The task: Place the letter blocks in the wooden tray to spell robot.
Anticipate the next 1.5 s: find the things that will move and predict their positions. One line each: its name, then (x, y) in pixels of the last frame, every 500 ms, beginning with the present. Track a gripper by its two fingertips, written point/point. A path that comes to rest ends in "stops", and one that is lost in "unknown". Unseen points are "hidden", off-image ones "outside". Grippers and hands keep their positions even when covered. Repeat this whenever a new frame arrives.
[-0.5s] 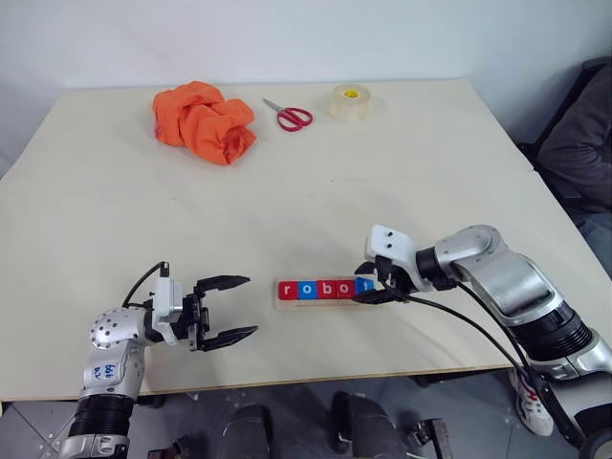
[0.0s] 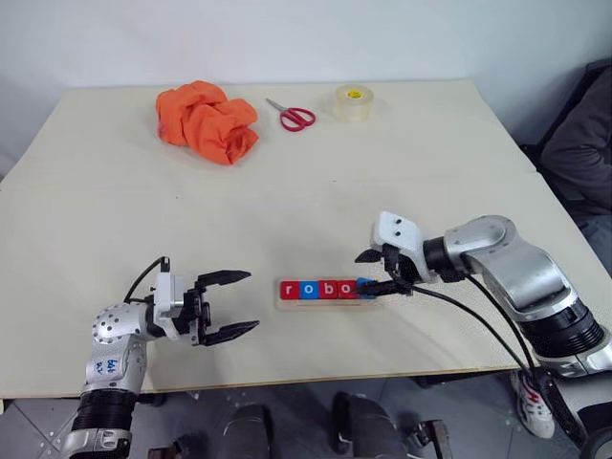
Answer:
right gripper: (355, 291)/(355, 261) (361, 268)/(361, 266) (358, 270)/(358, 269) (371, 282)/(371, 273)

